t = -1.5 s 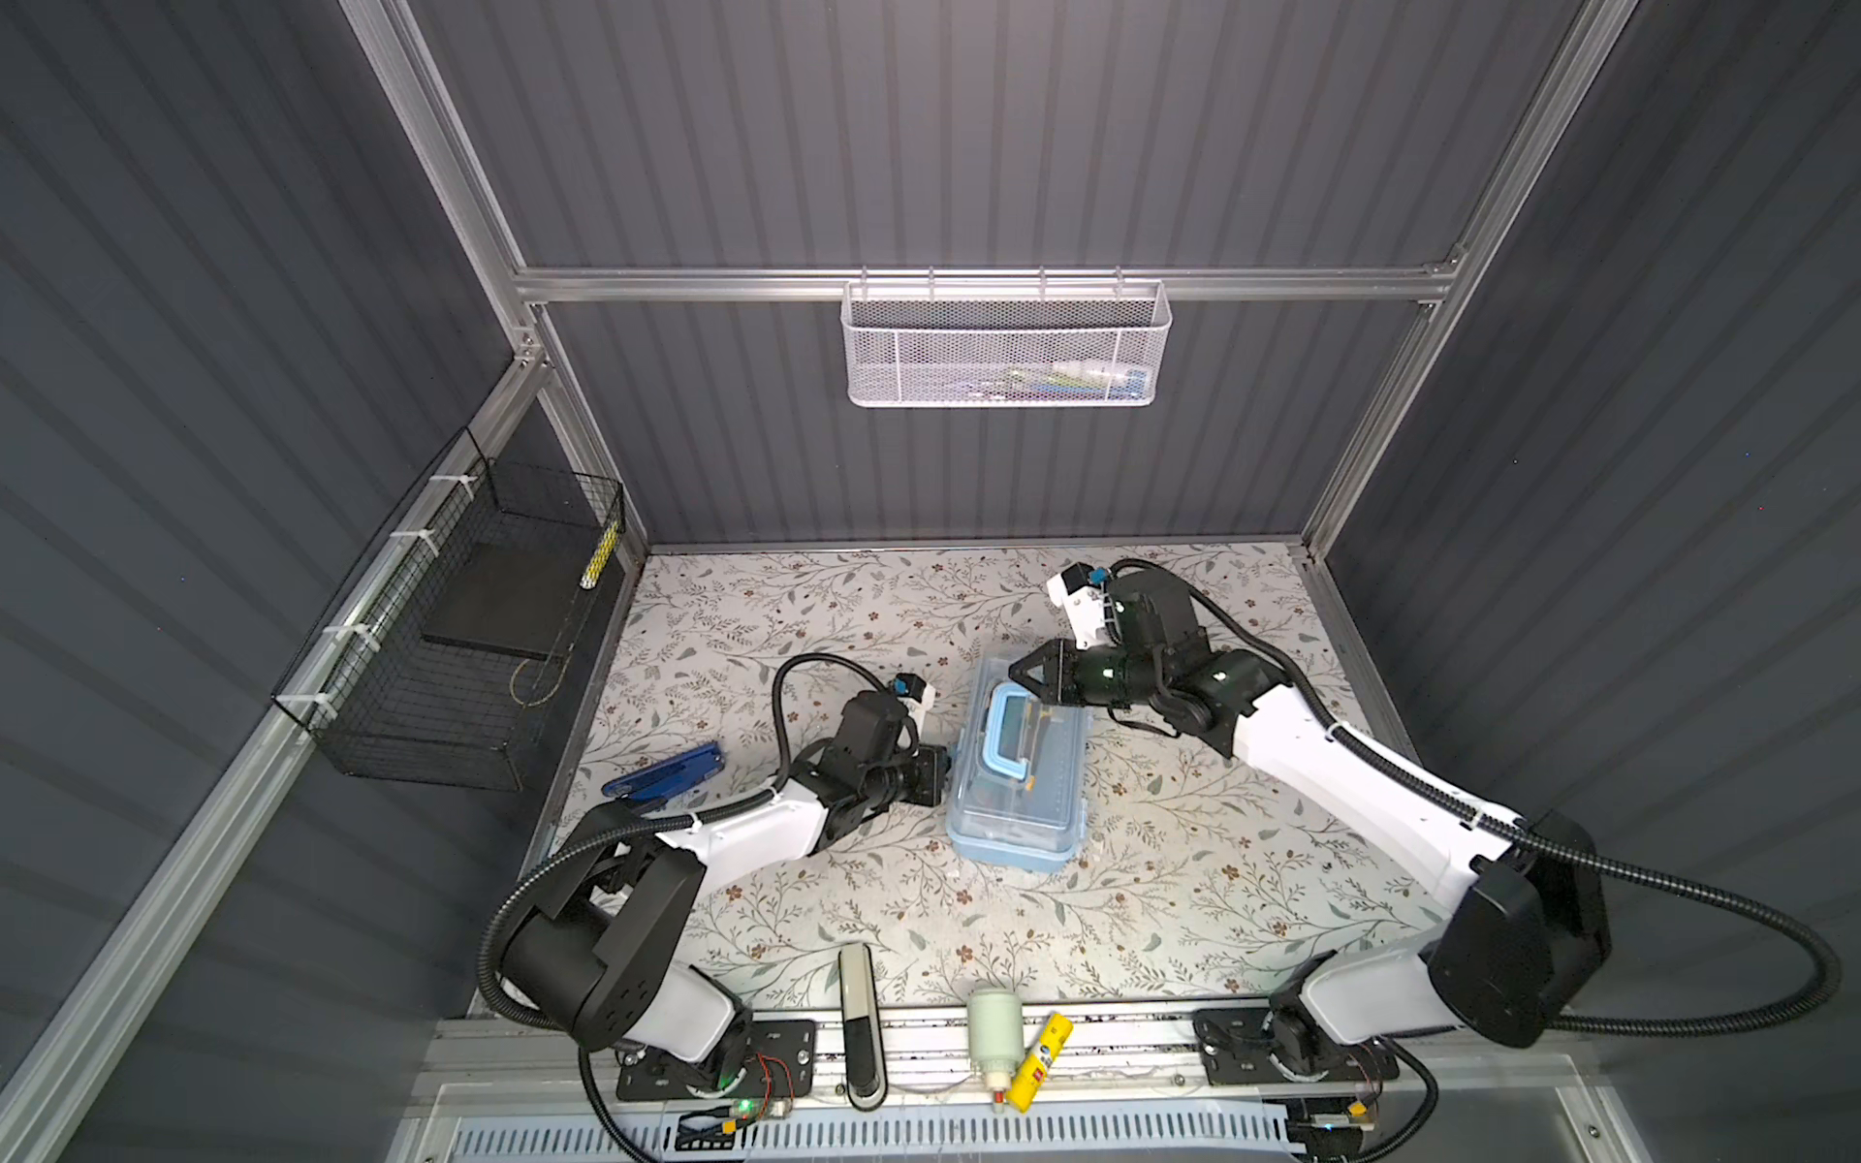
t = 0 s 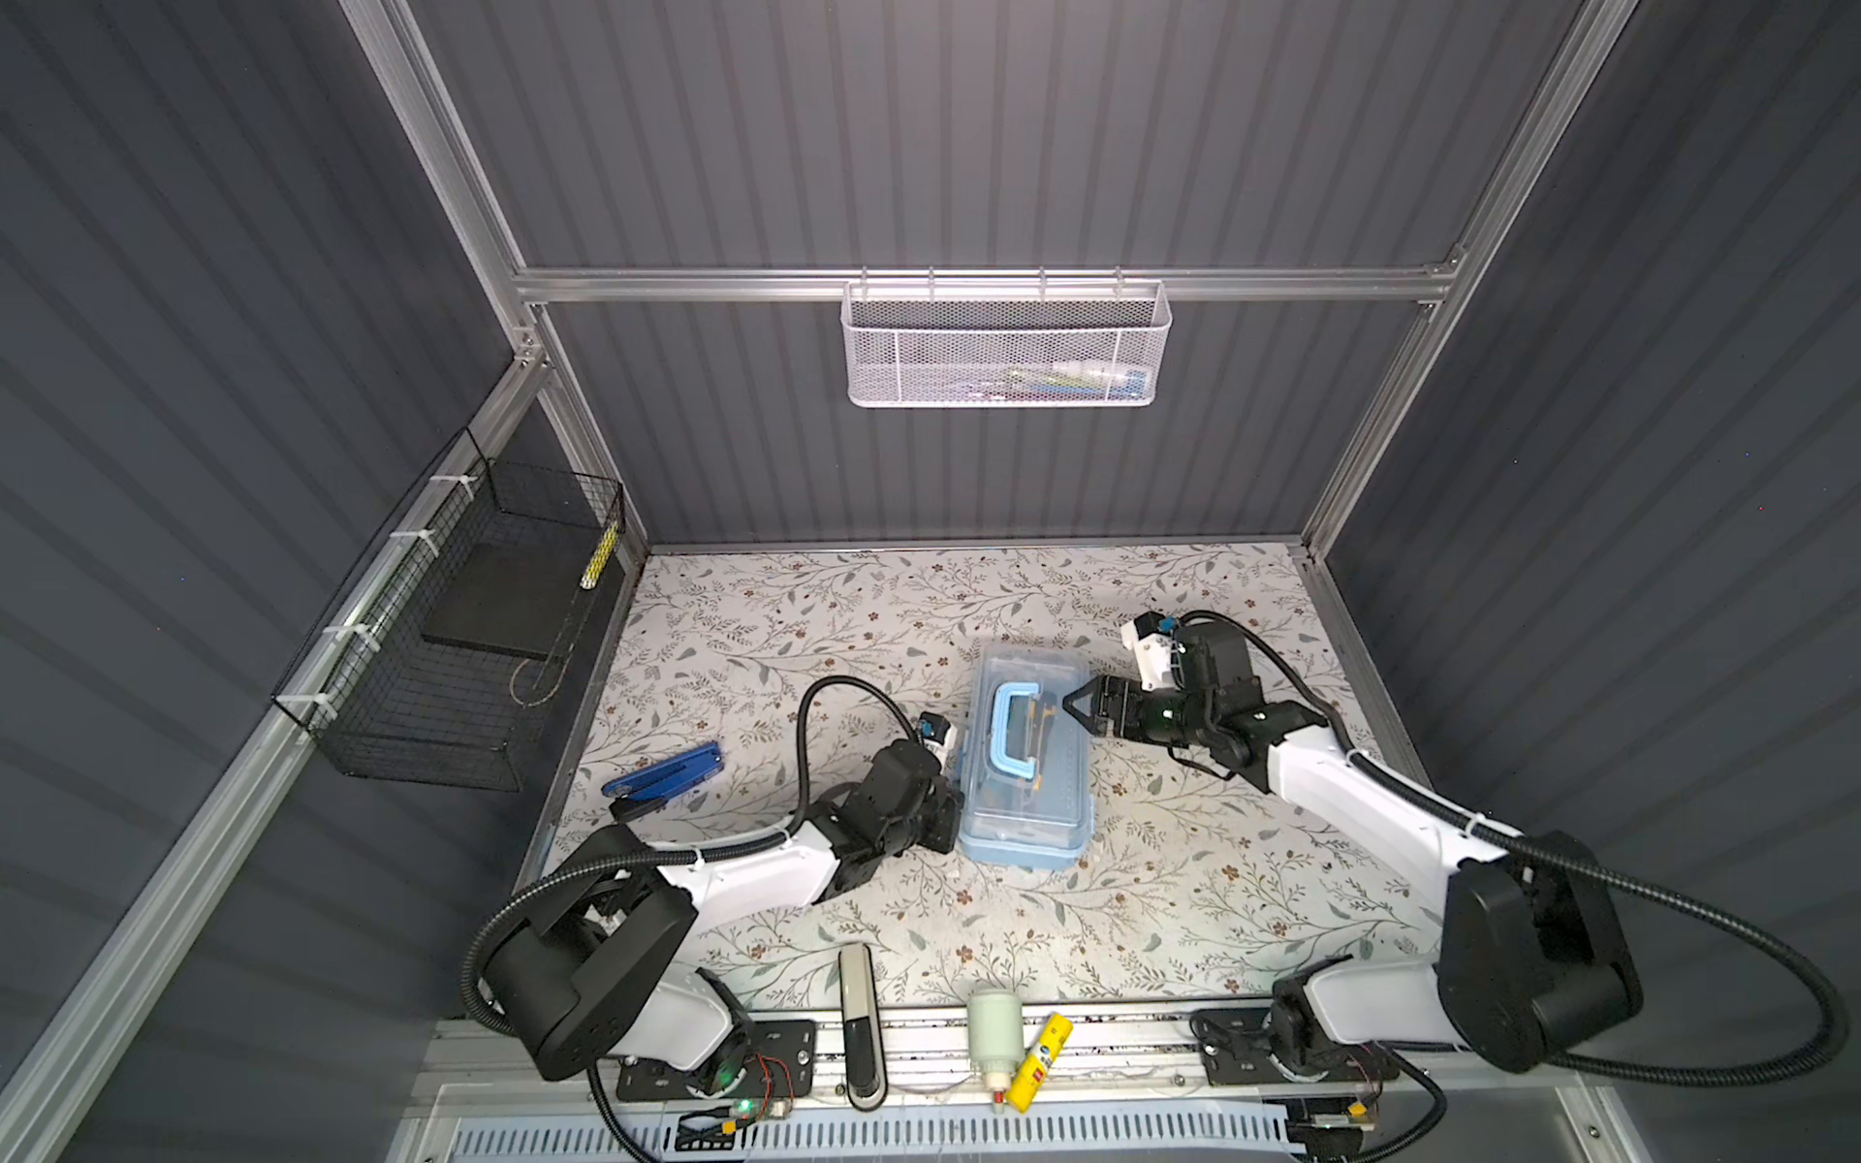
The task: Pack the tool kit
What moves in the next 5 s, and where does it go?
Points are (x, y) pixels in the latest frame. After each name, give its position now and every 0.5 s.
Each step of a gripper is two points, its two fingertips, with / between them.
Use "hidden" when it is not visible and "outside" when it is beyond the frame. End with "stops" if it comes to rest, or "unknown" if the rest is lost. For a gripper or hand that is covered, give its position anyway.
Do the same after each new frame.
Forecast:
robot's left gripper: (956, 799)/(957, 799) (1026, 842)/(1027, 843) (888, 782)/(962, 807) (912, 805)/(977, 841) (951, 793)/(1012, 831) (931, 776)/(995, 806) (913, 774)/(978, 800) (884, 764)/(953, 783) (905, 753)/(964, 766) (922, 753)/(973, 760) (927, 763)/(971, 765)
robot's right gripper: (1065, 703)/(1105, 708) (1035, 676)/(1069, 678) (1062, 688)/(1096, 689) (1062, 687)/(1092, 688) (1060, 692)/(1087, 696) (1063, 696)/(1091, 700) stops

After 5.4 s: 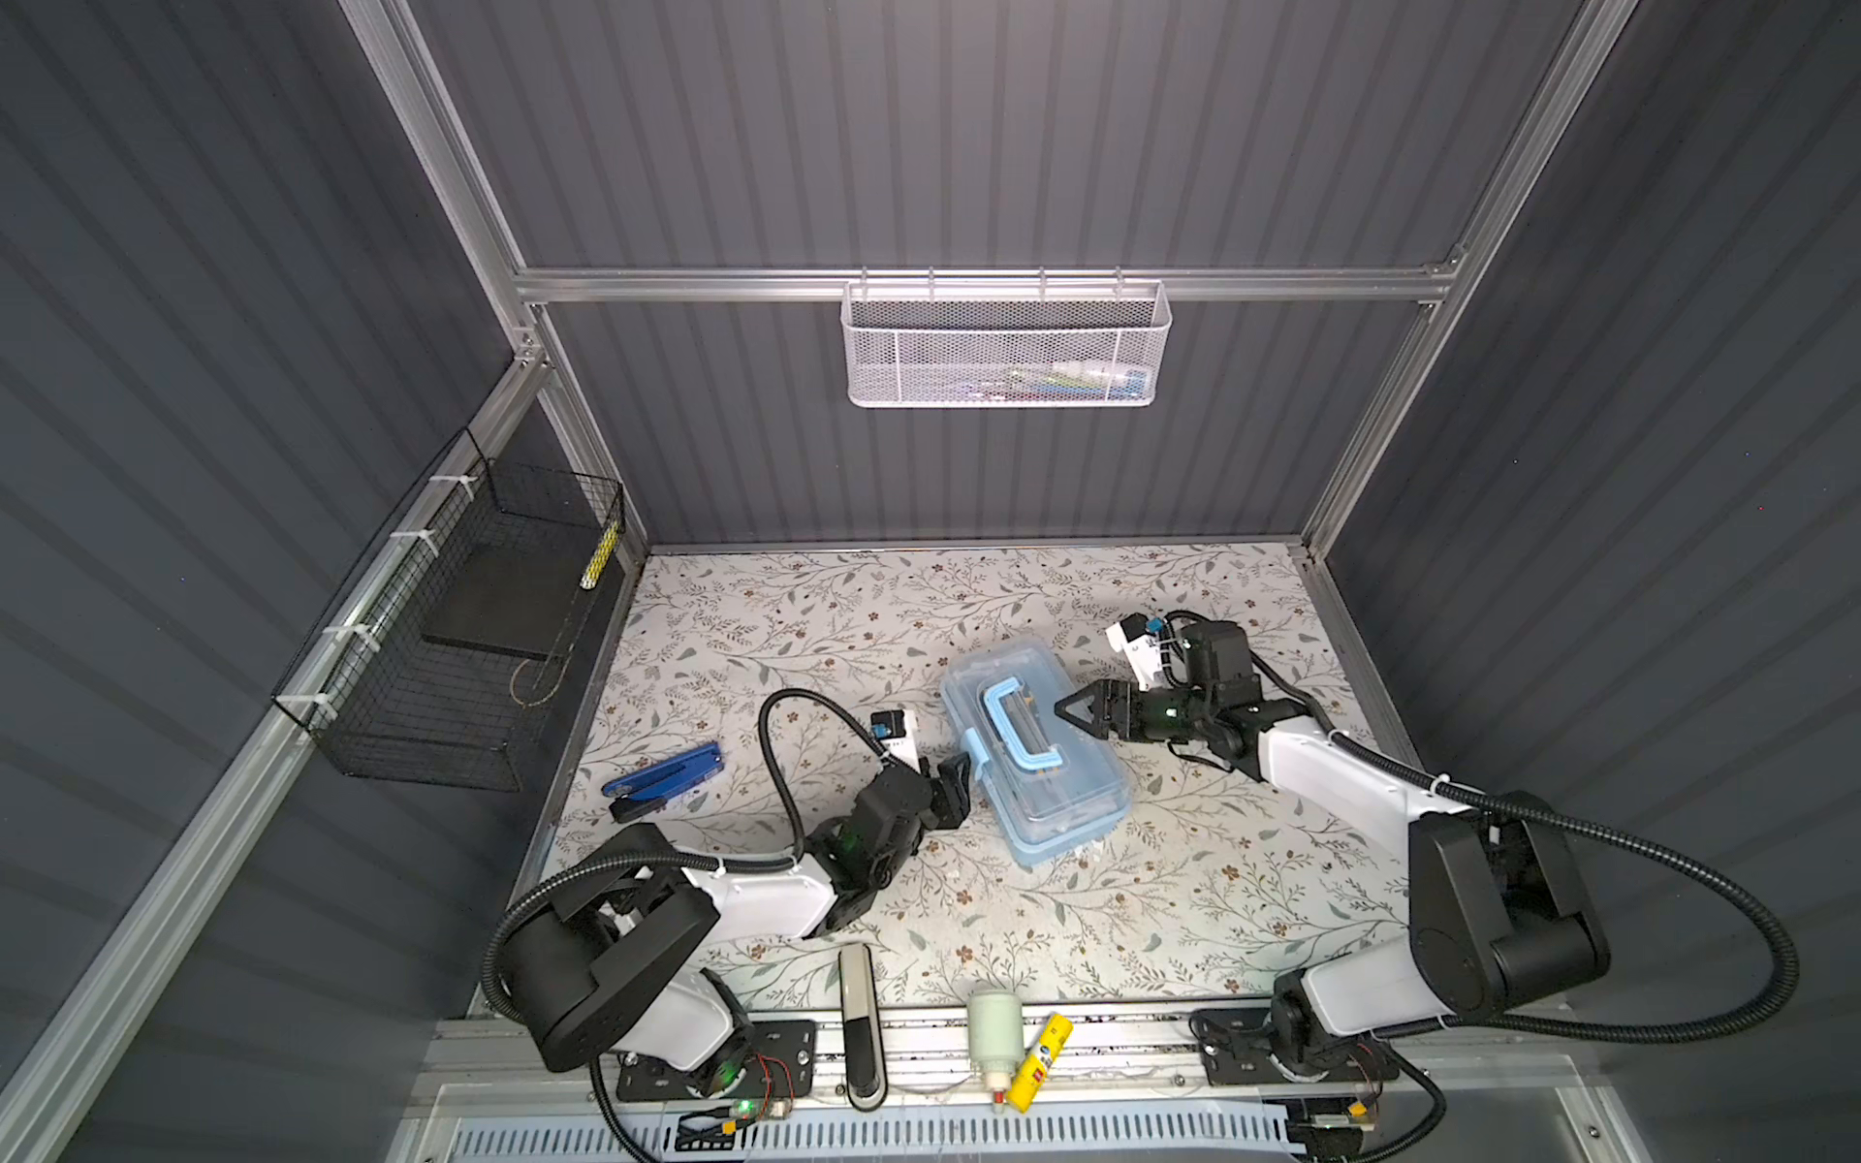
robot's left gripper: (932, 763)/(971, 760) (951, 756)/(981, 752) (958, 762)/(982, 759) (958, 760)/(968, 759) (962, 762)/(971, 761) (969, 767)/(973, 767) (979, 761)/(981, 761) (971, 762)/(977, 761) (923, 758)/(949, 755) (935, 769)/(942, 768) (948, 770)/(948, 769)

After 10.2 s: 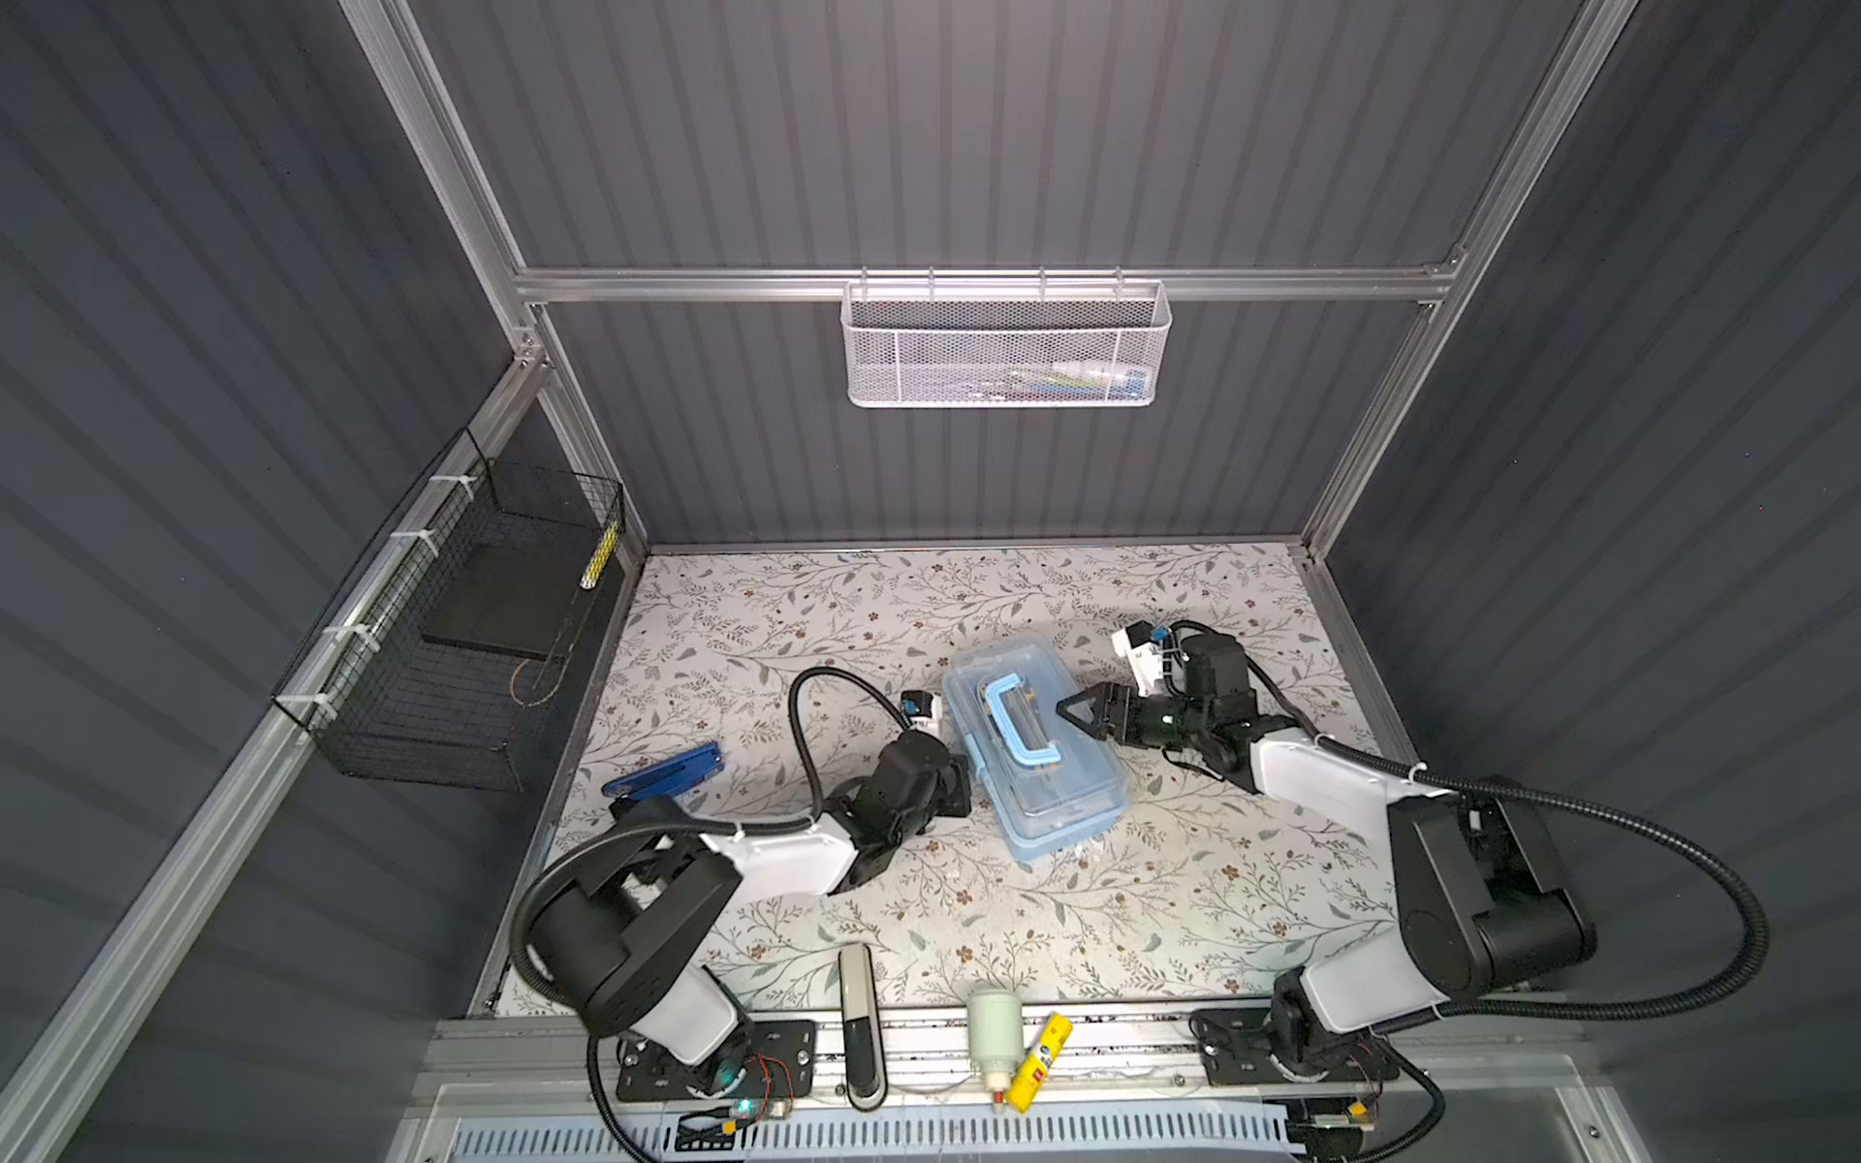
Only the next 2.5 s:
robot's left gripper: (959, 759)/(960, 759) (786, 699)/(787, 699) (647, 727)/(723, 700) (674, 745)/(742, 721) (728, 704)/(796, 700) (728, 704)/(796, 700)
robot's right gripper: (1060, 709)/(1086, 713) (1169, 661)/(1203, 672) (1235, 714)/(1301, 740) (1230, 714)/(1302, 729) (1216, 682)/(1288, 688) (1212, 684)/(1283, 689)

